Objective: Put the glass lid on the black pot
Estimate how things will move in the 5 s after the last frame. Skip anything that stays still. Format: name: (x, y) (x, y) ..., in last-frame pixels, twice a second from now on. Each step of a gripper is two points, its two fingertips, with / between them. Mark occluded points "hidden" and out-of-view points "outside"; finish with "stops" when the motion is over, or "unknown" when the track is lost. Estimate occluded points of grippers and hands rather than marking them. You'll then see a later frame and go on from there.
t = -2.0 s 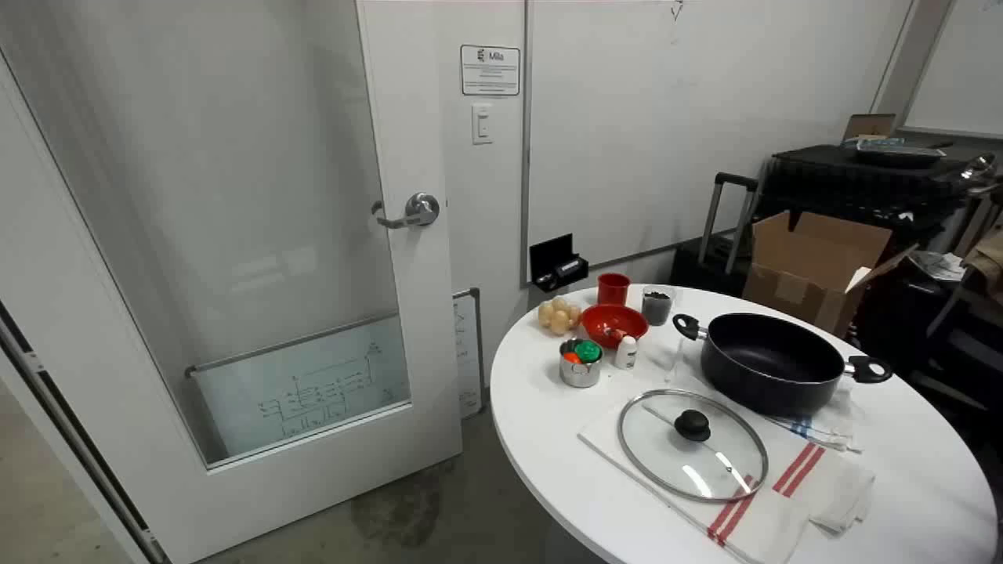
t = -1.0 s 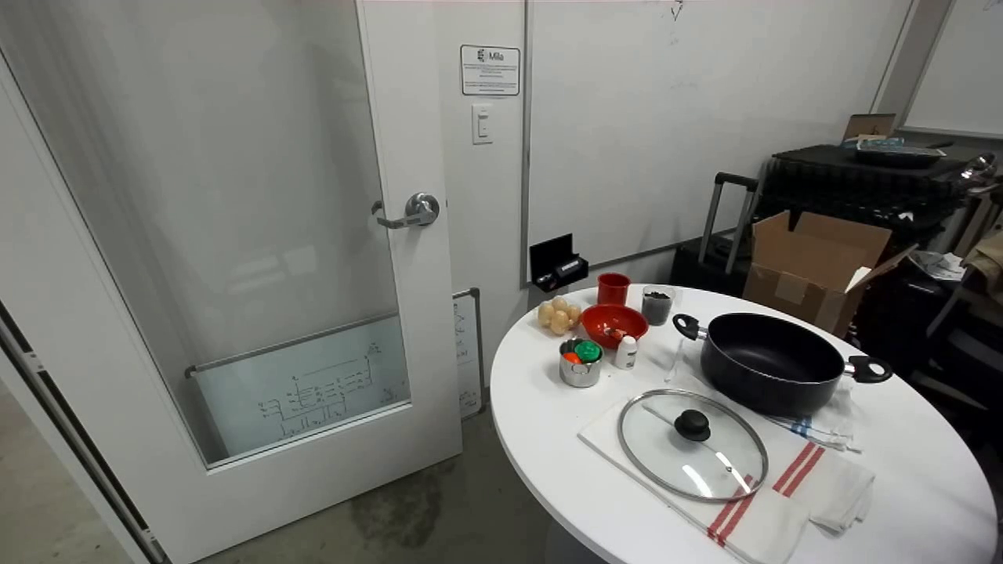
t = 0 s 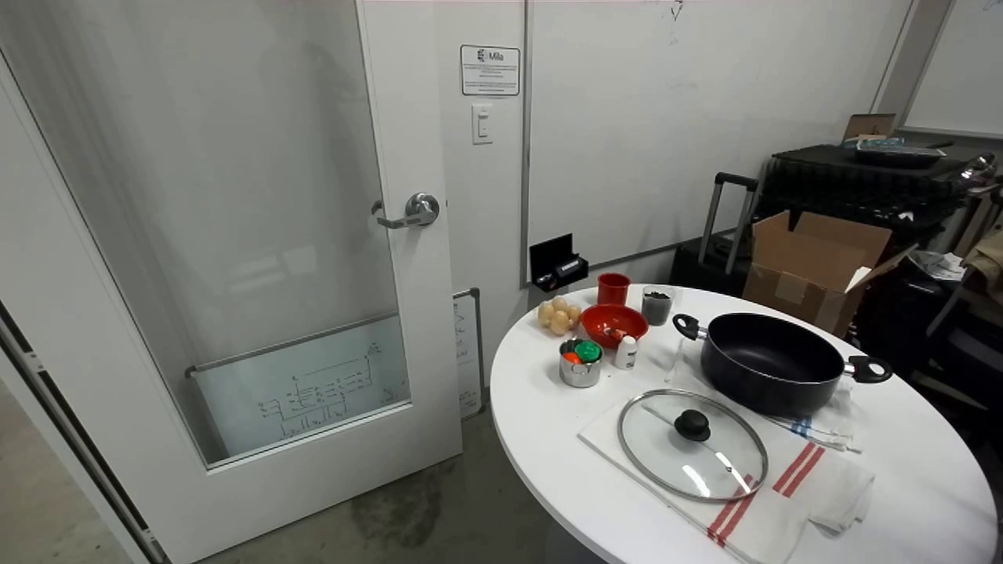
glass lid with black knob: (693, 443) (693, 443) (693, 443) (693, 443) (693, 443) (693, 443) (693, 443) (692, 443) (691, 442) (684, 433) (679, 394)
gripper: outside (898, 235)/(891, 252) (802, 281)/(795, 302) (751, 325)/(745, 348) (723, 358)/(715, 384) (707, 387)/(699, 414) (704, 407)/(697, 436) (699, 410)/(691, 436) (692, 415)/(687, 431) (685, 408)/(680, 423) (678, 369)/(672, 385)

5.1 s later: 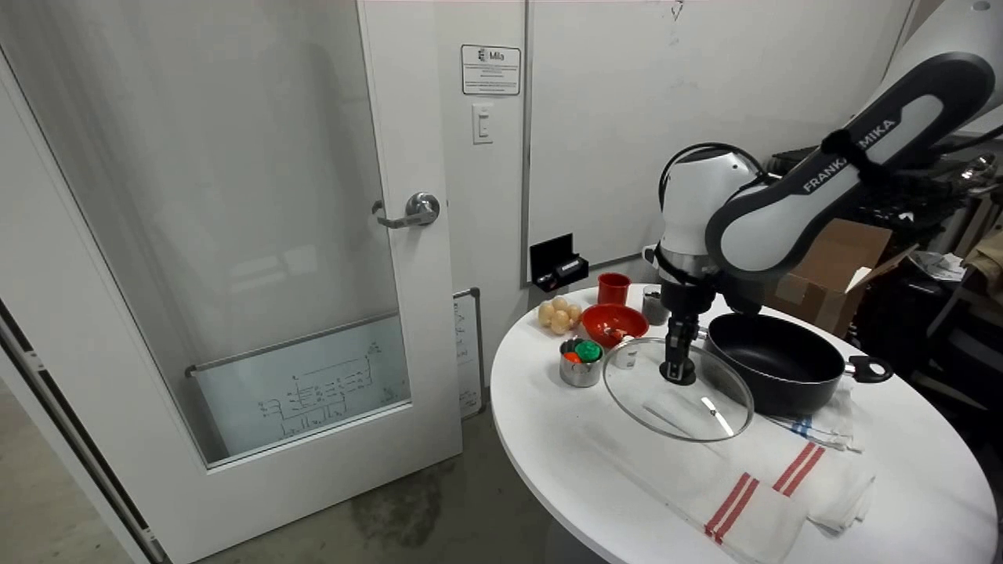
glass lid with black knob: (679, 389) (708, 353) (737, 318) (762, 314) (776, 316) (780, 323) (780, 333) (777, 337) stops
gripper: (679, 362)/(674, 377) (705, 315)/(697, 327) (740, 297)/(729, 306) (768, 292)/(754, 299) (784, 296)/(768, 302) (789, 304)/(773, 310) (788, 313)/(772, 318) (787, 318)/(771, 323) stops

